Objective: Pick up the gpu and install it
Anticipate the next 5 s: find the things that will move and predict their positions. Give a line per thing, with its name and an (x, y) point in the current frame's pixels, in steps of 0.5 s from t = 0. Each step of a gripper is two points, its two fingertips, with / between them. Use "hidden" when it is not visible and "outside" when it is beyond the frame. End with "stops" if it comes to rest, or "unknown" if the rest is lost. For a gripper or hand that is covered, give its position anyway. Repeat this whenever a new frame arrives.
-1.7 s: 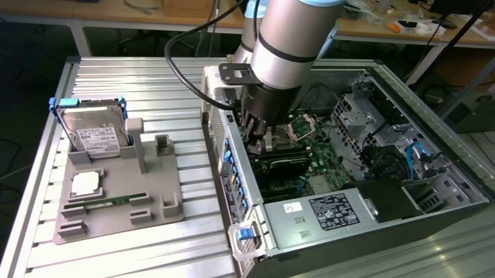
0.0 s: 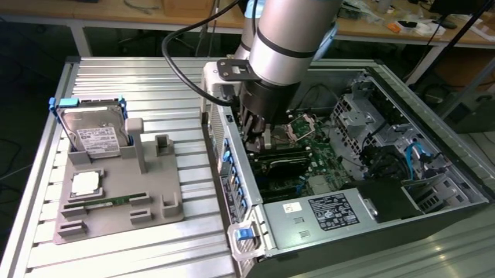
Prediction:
grey plastic pressing tool: (260, 144) (259, 144) (259, 145) (258, 145) (258, 146) (262, 146) (266, 146) (273, 146) (282, 145) (290, 145) (297, 147)
gripper: (243, 150)/(243, 150) (242, 149)/(242, 150) (241, 150)/(241, 150) (242, 151)/(242, 151) (242, 151)/(242, 151) (244, 150)/(244, 151) (250, 150)/(250, 150) (256, 149)/(256, 149) (266, 149)/(266, 149) (274, 149)/(274, 149) (280, 150)/(280, 150)

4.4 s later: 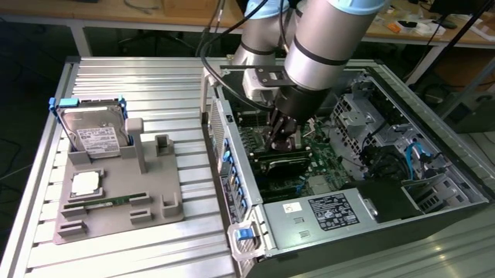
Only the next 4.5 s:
grey plastic pressing tool: (288, 145) (296, 146) (300, 148) (302, 150) (303, 151) stops
gripper: (272, 149)/(272, 149) (279, 149)/(279, 150) (283, 151)/(283, 151) (285, 152)/(285, 153) stops

